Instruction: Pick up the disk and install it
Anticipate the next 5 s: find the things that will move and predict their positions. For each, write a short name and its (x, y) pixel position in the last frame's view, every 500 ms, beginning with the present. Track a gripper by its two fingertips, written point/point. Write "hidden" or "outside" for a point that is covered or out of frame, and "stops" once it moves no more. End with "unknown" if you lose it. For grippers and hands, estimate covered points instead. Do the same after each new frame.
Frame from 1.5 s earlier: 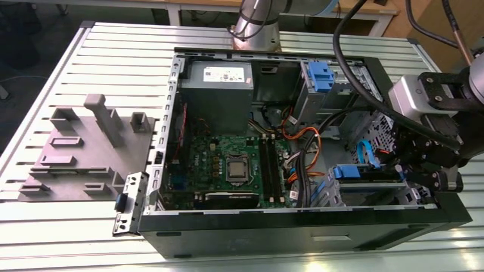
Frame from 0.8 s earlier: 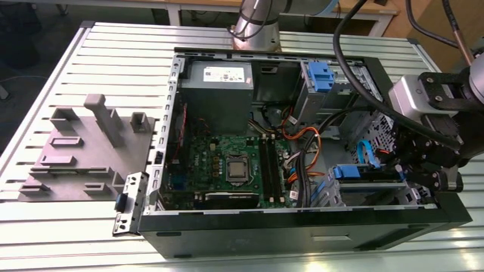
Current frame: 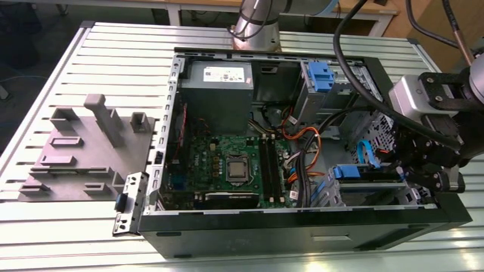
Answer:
gripper: (394, 162)/(397, 171) (397, 162)/(400, 171) (397, 162)/(400, 171) (397, 164)/(400, 173) (396, 165)/(399, 174) (397, 163)/(401, 172) (398, 162)/(402, 171) (400, 159)/(403, 168) (401, 157)/(404, 166) (401, 155)/(404, 164) (400, 151)/(403, 160)

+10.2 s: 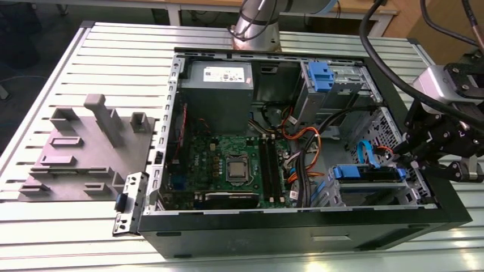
gripper: (406, 152)/(411, 166) (406, 153)/(411, 166) (408, 157)/(410, 162) (408, 157)/(409, 161) (409, 156)/(410, 160) (409, 155)/(410, 159) (404, 155)/(405, 158) (399, 155)/(400, 159) (400, 157)/(401, 161) (400, 160)/(401, 164) (399, 162)/(400, 166)

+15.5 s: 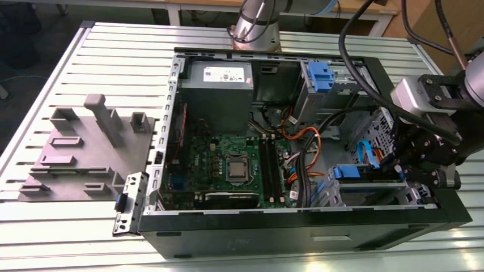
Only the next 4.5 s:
gripper: (394, 166)/(396, 170) (394, 166)/(395, 170) (394, 166)/(395, 170) (393, 164)/(396, 173) (395, 162)/(398, 171) (399, 158)/(402, 167) stops

